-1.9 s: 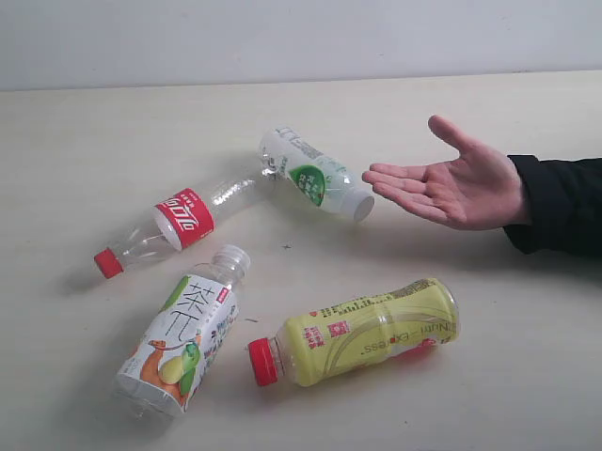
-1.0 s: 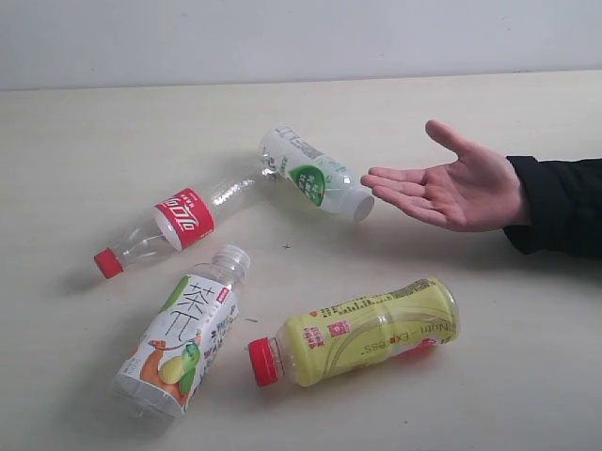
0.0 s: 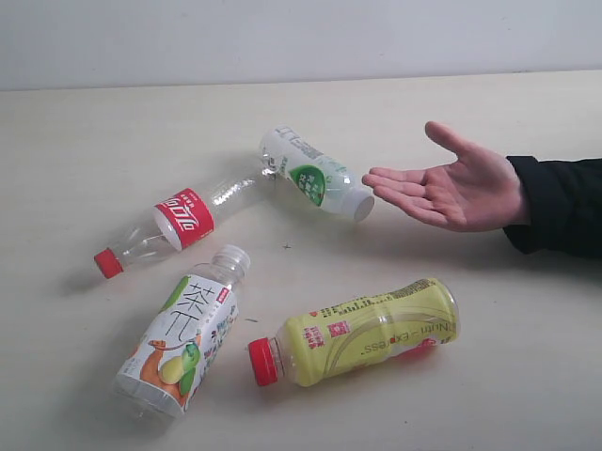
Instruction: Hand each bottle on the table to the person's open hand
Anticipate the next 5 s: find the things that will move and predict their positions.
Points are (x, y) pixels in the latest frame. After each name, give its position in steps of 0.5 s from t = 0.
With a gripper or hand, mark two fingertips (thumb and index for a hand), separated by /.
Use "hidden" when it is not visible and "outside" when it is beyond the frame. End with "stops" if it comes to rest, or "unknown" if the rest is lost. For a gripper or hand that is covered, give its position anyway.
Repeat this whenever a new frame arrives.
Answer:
robot's left gripper: outside outside outside outside outside (2, 52)/(5, 53) (113, 150)/(114, 151) (221, 145)/(247, 185) (274, 212)/(298, 278) (318, 232)/(336, 317) (328, 258)/(348, 345)

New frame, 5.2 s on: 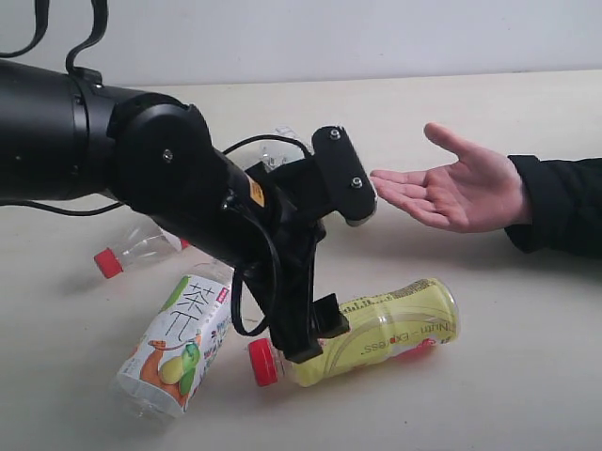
yellow bottle with red cap: (357, 333) (357, 333) (353, 322) (351, 317) (351, 316) (351, 315) (378, 300) (404, 154) (383, 42) (394, 86) (414, 117)
robot's left gripper: (340, 268)/(361, 359) (339, 295)/(365, 382) (333, 311)/(356, 396) (334, 314)/(352, 401) (334, 319)/(353, 404) (335, 333)/(349, 396) (358, 324)/(379, 388) (377, 205)/(432, 246) (424, 80)/(488, 40) (434, 163)/(485, 124) (456, 197)/(511, 163)

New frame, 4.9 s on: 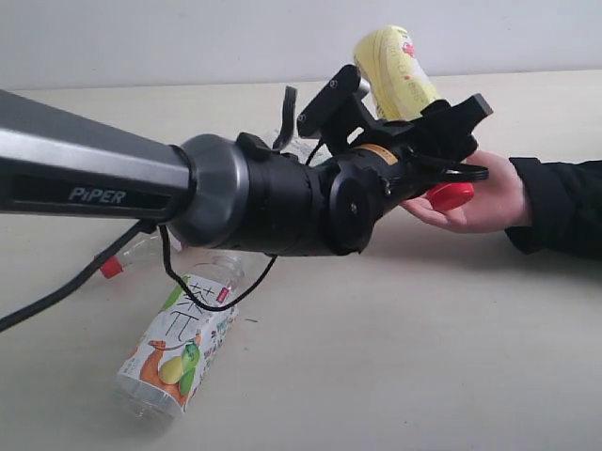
yellow bottle with red cap: (412, 113) (421, 134) (438, 145) (446, 153) (450, 168) (451, 186) (442, 189) (432, 192) (439, 182) (437, 184) (437, 187)
person's hand: (433, 135)/(374, 173) (433, 137)/(376, 174) (435, 138)/(377, 177) (437, 141)/(380, 181) (438, 146)/(382, 188) (439, 152)/(384, 197) (438, 152)/(382, 199) (437, 152)/(380, 202) (440, 143)/(383, 191) (444, 142)/(385, 182) (448, 137)/(387, 176)
robot's left gripper: (451, 187)/(506, 151) (459, 212)/(515, 179) (474, 220)/(533, 187) (479, 239)/(534, 208) (483, 252)/(539, 221) (483, 263)/(540, 234) (479, 269)/(550, 239) (450, 276)/(522, 249) (457, 260)/(534, 236) (435, 244)/(518, 226) (427, 133)/(432, 133)

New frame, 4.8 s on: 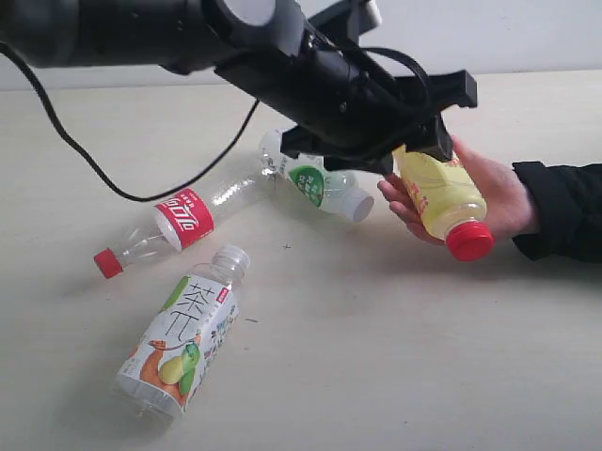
person's hand: (448, 137)/(387, 176) outside outside outside outside outside outside outside outside outside (452, 95)/(384, 142)
robot's left gripper: (426, 188)/(490, 175) (377, 104)/(379, 104) (216, 129)/(217, 129) (105, 192)/(106, 192) (61, 201)/(62, 202) (54, 195)/(55, 196) (79, 233)/(80, 234) (80, 235)/(81, 236) outside outside outside

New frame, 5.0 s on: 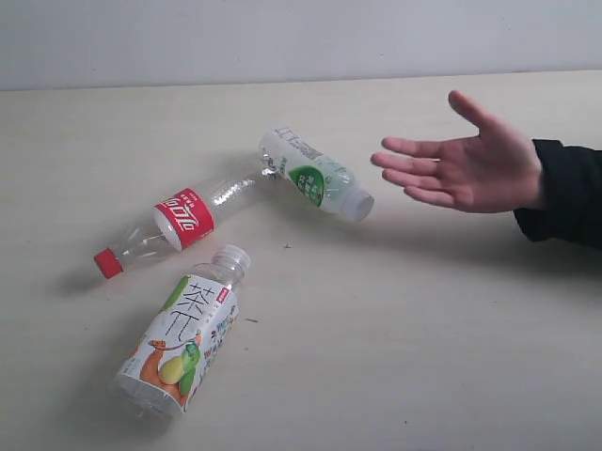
clear tea bottle with fruit label: (182, 334) (182, 334) (182, 334) (182, 334) (182, 334) (182, 334) (183, 336) (179, 307) (182, 255) (211, 139) (263, 104)
person's hand: (452, 95)/(384, 142) (436, 123)/(375, 175) (435, 124)/(376, 175) (434, 125)/(376, 175) (433, 127)/(377, 177) (431, 131)/(377, 179) (431, 131)/(377, 180) (430, 133)/(377, 180) (430, 134)/(377, 180) stops
robot's left gripper: outside outside (49, 164)/(67, 163) (83, 253)/(144, 243) (96, 272)/(160, 265) (163, 298)/(229, 300) (183, 328)/(246, 334) (178, 349)/(236, 356) (197, 259)/(250, 280) (255, 124)/(261, 184) (308, 71)/(283, 134)

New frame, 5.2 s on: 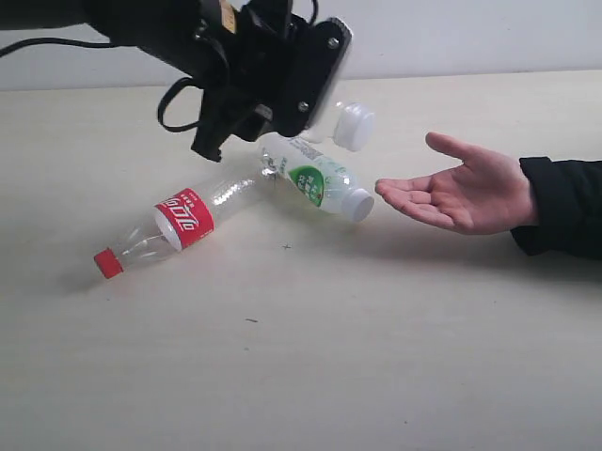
clear tea bottle with fruit label: (290, 108) (372, 134) (425, 150) (448, 160) (457, 177) (461, 188) (467, 192) (471, 195) (470, 196) (466, 201) (466, 195)
person's hand: (429, 137)/(378, 182) (430, 139)/(379, 183) (432, 140)/(379, 185) (435, 138)/(381, 187) (439, 135)/(384, 191) (442, 131)/(388, 193) (445, 126)/(391, 195) (447, 124)/(393, 195) (445, 124)/(393, 196) (440, 130)/(393, 199) (439, 123)/(391, 193)
robot's left gripper: (344, 86)/(311, 143) (433, 126)/(387, 172) (484, 149)/(433, 191) (512, 162)/(459, 204) (519, 194)/(466, 231) (525, 201)/(471, 237) (533, 207)/(479, 244) (534, 204)/(478, 246) (542, 198)/(473, 250) (551, 200)/(473, 258) (541, 195)/(460, 253)

